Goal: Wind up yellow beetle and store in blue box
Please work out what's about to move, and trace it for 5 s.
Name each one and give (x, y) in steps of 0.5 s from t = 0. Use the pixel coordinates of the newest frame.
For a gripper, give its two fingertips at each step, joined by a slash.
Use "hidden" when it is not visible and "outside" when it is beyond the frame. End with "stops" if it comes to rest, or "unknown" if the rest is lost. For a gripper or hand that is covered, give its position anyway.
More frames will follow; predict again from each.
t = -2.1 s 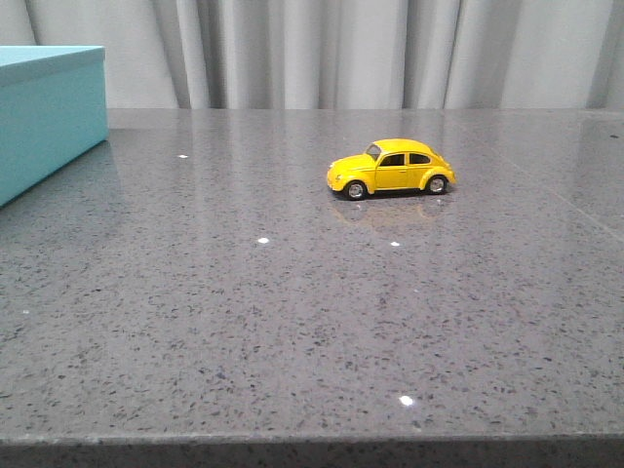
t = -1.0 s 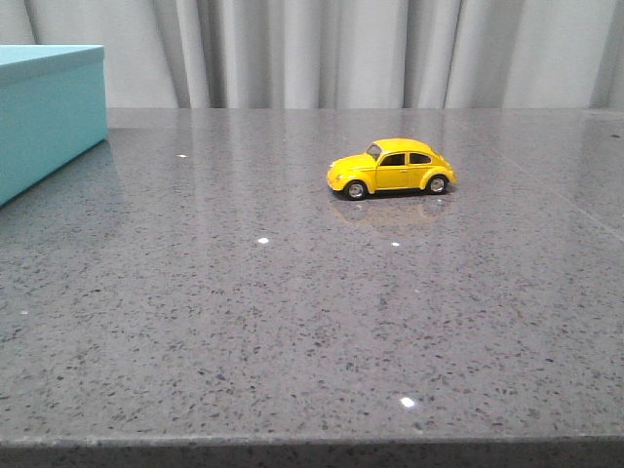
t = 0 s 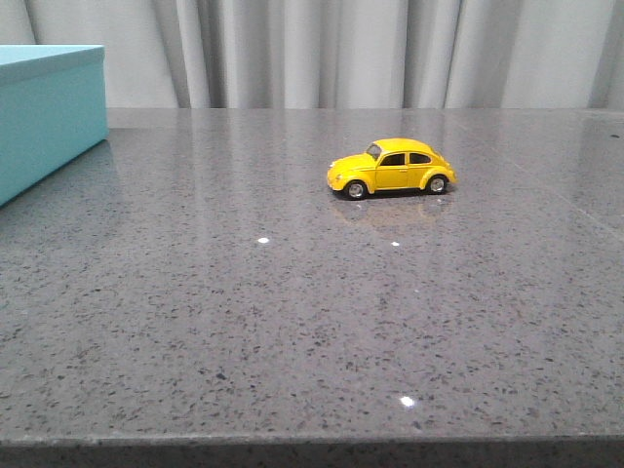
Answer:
yellow toy beetle car: (392, 170) (392, 170) (392, 170) (392, 170) (392, 170) (392, 170) (435, 167) (460, 164) (376, 169) (240, 178) (104, 186)
robot's right gripper: outside outside outside (453, 26)/(512, 33) (353, 102)/(409, 107) (348, 133)/(401, 135) (375, 144)/(429, 144) (447, 135)/(502, 135) outside outside outside

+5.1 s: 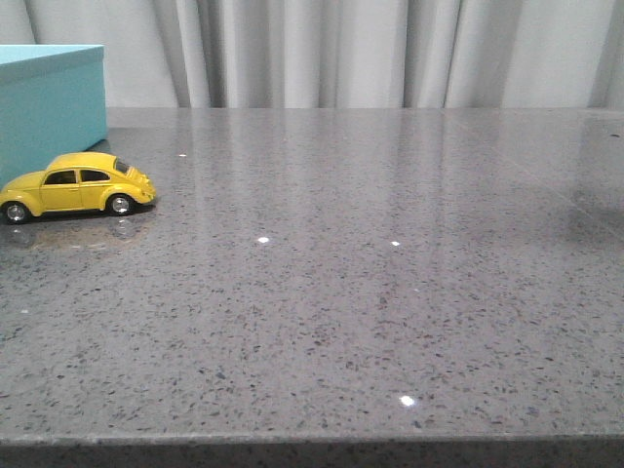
yellow toy beetle car: (77, 188) (77, 188) (77, 188) (77, 188) (78, 185) (92, 42) hidden hidden hidden hidden hidden
robot's left gripper: outside (85, 13)/(100, 44) (106, 110)/(113, 142) (111, 160)/(115, 193) (113, 176)/(116, 198) (134, 30)/(147, 45) outside outside outside outside outside

